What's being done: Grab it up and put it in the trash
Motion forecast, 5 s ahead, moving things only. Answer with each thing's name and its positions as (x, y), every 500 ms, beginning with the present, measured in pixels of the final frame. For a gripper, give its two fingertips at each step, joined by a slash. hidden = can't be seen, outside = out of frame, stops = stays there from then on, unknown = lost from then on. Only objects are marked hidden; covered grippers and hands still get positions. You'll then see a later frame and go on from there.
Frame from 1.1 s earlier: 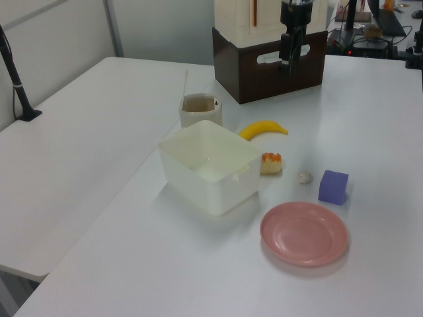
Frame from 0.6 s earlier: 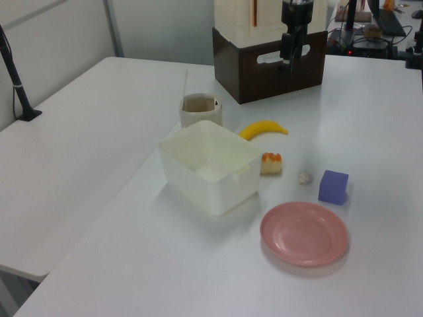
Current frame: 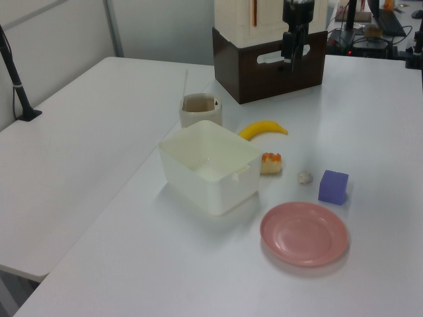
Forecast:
crumpled white paper ball: (305, 177) (305, 177) (305, 177) (305, 177) (305, 177) (305, 177) (297, 168) (272, 132) (239, 91) (218, 89) (208, 103)
gripper: (298, 58)/(288, 70) (300, 69)/(291, 82) (307, 91)/(300, 105) (311, 133)/(308, 150) (313, 150)/(310, 166) (306, 166)/(303, 182) (302, 172)/(301, 179) (272, 133)/(270, 137) (242, 89)/(239, 93) (218, 80)/(213, 84) (213, 81)/(205, 86)

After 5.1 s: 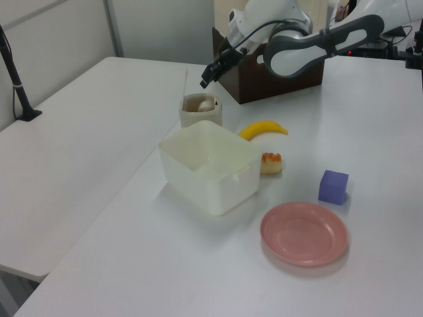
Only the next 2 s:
gripper: (214, 79)/(203, 84) (218, 64)/(199, 73) (259, 68)/(241, 79) (295, 63)/(284, 76) (296, 64)/(286, 77)

